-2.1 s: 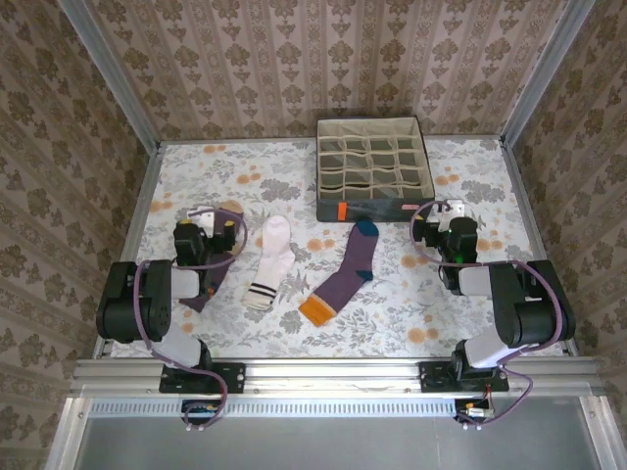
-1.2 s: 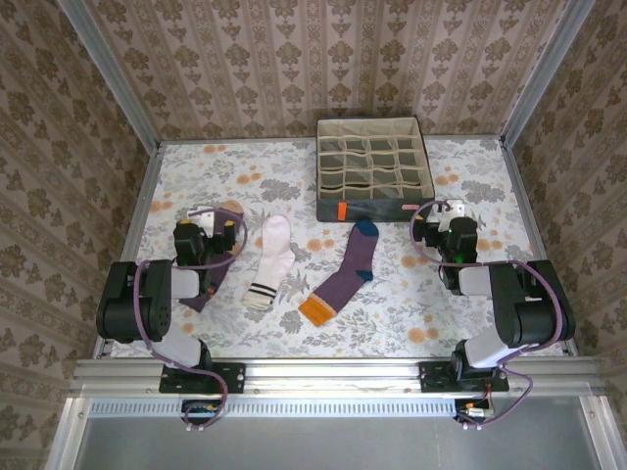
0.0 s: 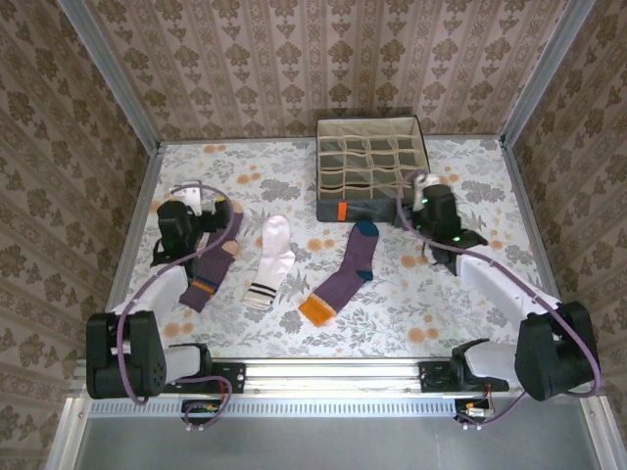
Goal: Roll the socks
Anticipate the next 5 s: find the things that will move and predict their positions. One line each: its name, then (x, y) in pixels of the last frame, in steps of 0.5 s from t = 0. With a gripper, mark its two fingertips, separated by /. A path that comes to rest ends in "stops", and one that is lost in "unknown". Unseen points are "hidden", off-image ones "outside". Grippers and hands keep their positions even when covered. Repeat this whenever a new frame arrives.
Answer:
purple sock with orange cuff and teal toe: (345, 276) (345, 276) (345, 276) (350, 276) (357, 275) stops
robot's left gripper: (185, 200)/(221, 199) (228, 224)/(260, 225) (237, 242)/(268, 244) (254, 247)/(280, 258) (315, 279)/(321, 304) (333, 295)/(334, 311) (334, 296)/(334, 316) (334, 310)/(334, 310) (338, 307)/(338, 307) stops
robot's right gripper: (395, 205)/(422, 203) (317, 303)/(332, 289) (306, 323)/(318, 307) (330, 322)/(332, 318) (341, 316)/(344, 314) (340, 320)/(342, 317) (340, 317)/(342, 315) (339, 319)/(342, 316) (349, 302)/(362, 296) (361, 304)/(376, 300) (354, 313)/(369, 308)

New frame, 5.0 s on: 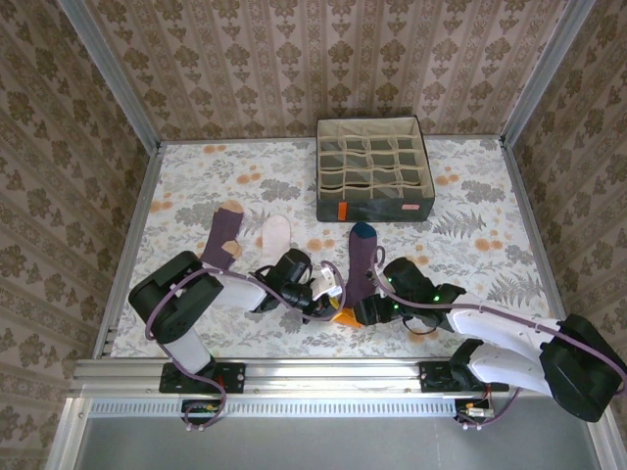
robot's left gripper: (340, 312)/(340, 312) (342, 309)/(342, 309) (338, 308)/(339, 309) (329, 294)/(330, 300) (336, 309)/(335, 316) (344, 311)/(342, 319) (343, 311)/(340, 321) (346, 317)/(346, 317) (352, 312)/(352, 312) (355, 309)/(355, 309) (342, 301)/(342, 310)
robot's right gripper: (354, 313)/(369, 308) (348, 315)/(358, 311) (355, 312)/(356, 311) (357, 310)/(357, 310) (357, 311)/(357, 311) (353, 311)/(353, 311) (352, 311)/(352, 311) (359, 306)/(369, 306) (363, 304)/(373, 303) (362, 310)/(366, 310) (363, 306)/(363, 306)

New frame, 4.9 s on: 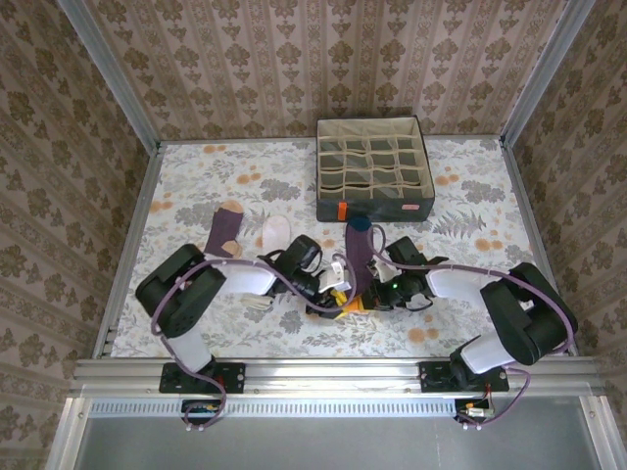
robot's left gripper: (345, 304)/(345, 311) (347, 294)/(347, 307) (351, 306)/(351, 306) (352, 310)/(352, 310) (351, 299)/(351, 299) (350, 301)/(350, 301) (349, 299)/(349, 301) (342, 292)/(342, 300) (350, 297)/(348, 307) (356, 305)/(356, 305) (355, 304)/(355, 304)
robot's right gripper: (362, 307)/(362, 307) (364, 305)/(364, 305) (361, 302)/(370, 304) (360, 284)/(368, 284) (354, 300)/(364, 299) (354, 305)/(364, 303) (360, 303)/(360, 303) (358, 303)/(358, 303) (358, 305)/(358, 305) (359, 302)/(368, 304) (365, 297)/(376, 298)

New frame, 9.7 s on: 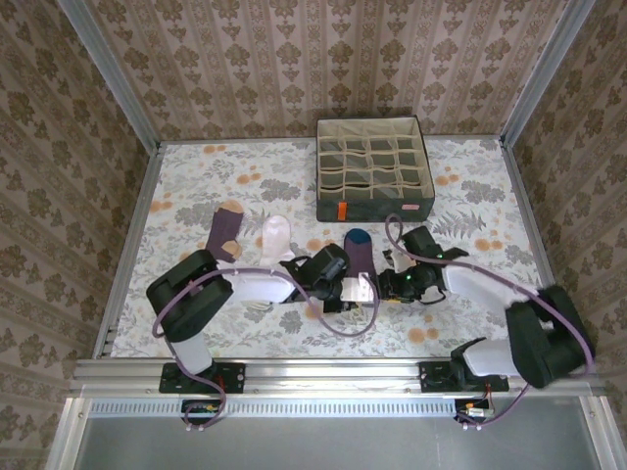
robot's left gripper: (359, 300)/(359, 300) (361, 300)/(361, 300) (361, 299)/(361, 299) (352, 297)/(353, 305) (363, 294)/(363, 307) (356, 297)/(357, 309) (358, 295)/(358, 305) (359, 293)/(359, 294) (358, 288)/(358, 288) (358, 289)/(358, 289) (346, 290)/(347, 297)
robot's right gripper: (370, 296)/(382, 298) (371, 292)/(384, 293) (367, 295)/(371, 296) (365, 295)/(366, 296) (367, 295)/(368, 295) (367, 295)/(368, 295) (366, 296)/(367, 296) (365, 293)/(375, 295) (370, 282)/(382, 283) (363, 286)/(370, 287) (366, 290)/(367, 290)

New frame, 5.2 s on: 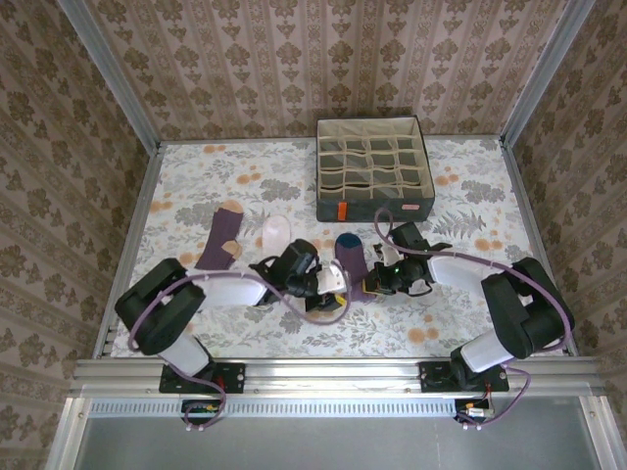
robot's left gripper: (343, 291)/(344, 300) (352, 290)/(351, 302) (355, 290)/(355, 290) (358, 288)/(358, 288) (355, 289)/(355, 289) (347, 290)/(347, 297) (356, 286)/(356, 300) (358, 293)/(358, 293) (351, 290)/(351, 291) (351, 290)/(351, 290) (348, 285)/(349, 289)
robot's right gripper: (366, 289)/(366, 289) (366, 289)/(366, 289) (364, 289)/(374, 291) (367, 282)/(380, 285) (364, 283)/(375, 285) (362, 285)/(364, 285) (363, 285)/(364, 285) (363, 288)/(371, 290) (366, 288)/(379, 289) (355, 284)/(367, 284) (354, 283)/(356, 283)

